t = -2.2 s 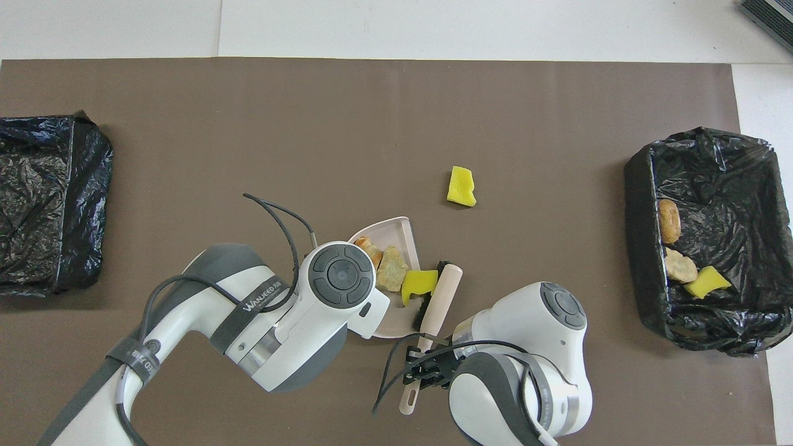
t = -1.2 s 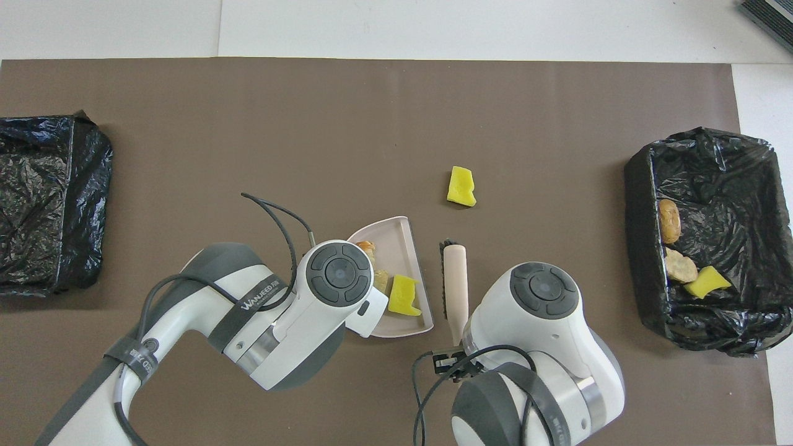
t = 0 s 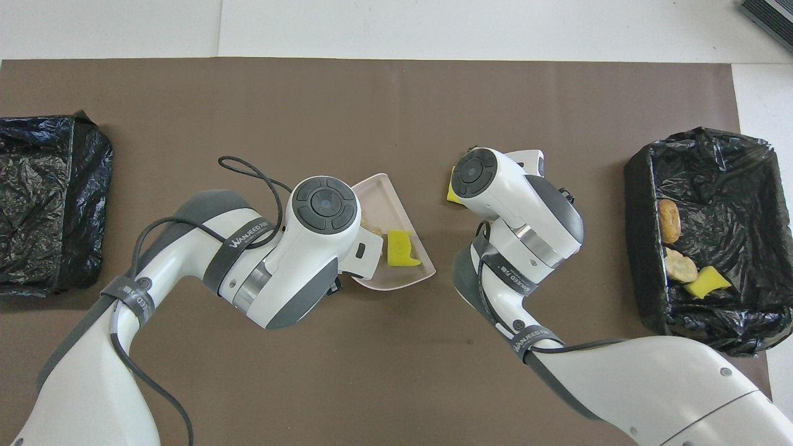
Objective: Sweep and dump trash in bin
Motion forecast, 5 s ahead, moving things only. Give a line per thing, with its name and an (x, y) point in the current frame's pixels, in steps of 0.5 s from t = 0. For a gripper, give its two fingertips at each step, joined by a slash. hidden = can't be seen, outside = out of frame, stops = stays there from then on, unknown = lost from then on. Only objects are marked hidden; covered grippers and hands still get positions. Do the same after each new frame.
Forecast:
beige dustpan: (373, 237) (371, 240) (363, 242) (350, 243) (336, 243) (173, 218) (72, 207) (15, 198) (4, 197) (2, 204) hidden
beige hand brush: hidden hidden (455, 270) (454, 271) (454, 271) hidden hidden hidden hidden hidden (384, 360)
yellow sponge piece: (403, 248) (395, 256) (389, 268) (377, 273) (362, 276) (200, 257) (89, 250) (18, 247) (1, 243) hidden (9, 260)
yellow and green sponge piece: (461, 186) (426, 223) (401, 239) (385, 241) (370, 243) (205, 218) (90, 208) (19, 204) (1, 210) (7, 222) (21, 221)
golden bread roll: hidden hidden (348, 223) (339, 222) (328, 221) (167, 199) (57, 185) (0, 178) hidden hidden (9, 206)
pale bread chunk: (369, 239) (366, 245) (360, 251) (347, 251) (332, 251) (166, 233) (57, 223) (0, 218) hidden hidden hidden
robot's left gripper: (317, 273)/(310, 259) (315, 279)/(308, 264) (306, 273)/(301, 258) (301, 265)/(298, 249) (230, 250)/(230, 233) (92, 242)/(90, 224) outside outside outside outside outside
robot's right gripper: (522, 256)/(513, 265) (472, 304)/(462, 311) (477, 306)/(466, 313) (480, 308)/(469, 314) (480, 309)/(468, 314) (430, 356)/(416, 356) (390, 414)/(375, 415) (393, 408)/(378, 409) (392, 414)/(378, 414) (392, 411)/(378, 411) (399, 403)/(377, 403)

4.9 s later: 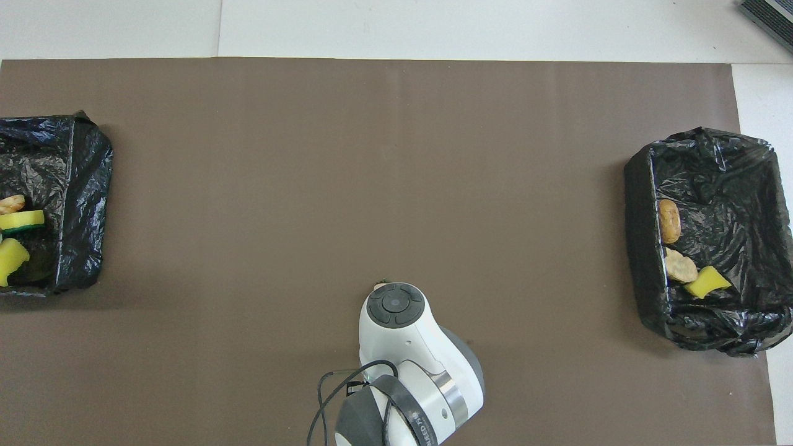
beige dustpan: hidden hidden (17, 191) (69, 183) (317, 184) (345, 187) (380, 182) (392, 185) stops
robot's left gripper: outside outside outside (124, 217)/(117, 199) (276, 242)/(261, 233) (364, 231)/(348, 233) (383, 230)/(367, 229) (389, 232)/(361, 227) (368, 228)/(319, 222) (266, 226)/(206, 222) (142, 233)/(73, 225)
robot's right gripper: (397, 405)/(377, 406) (417, 379)/(370, 380) (453, 304)/(404, 300) (526, 228)/(476, 224) (582, 189)/(528, 188) (739, 190)/(669, 187) outside/(731, 221) (792, 237)/(724, 231) outside/(726, 233) stops

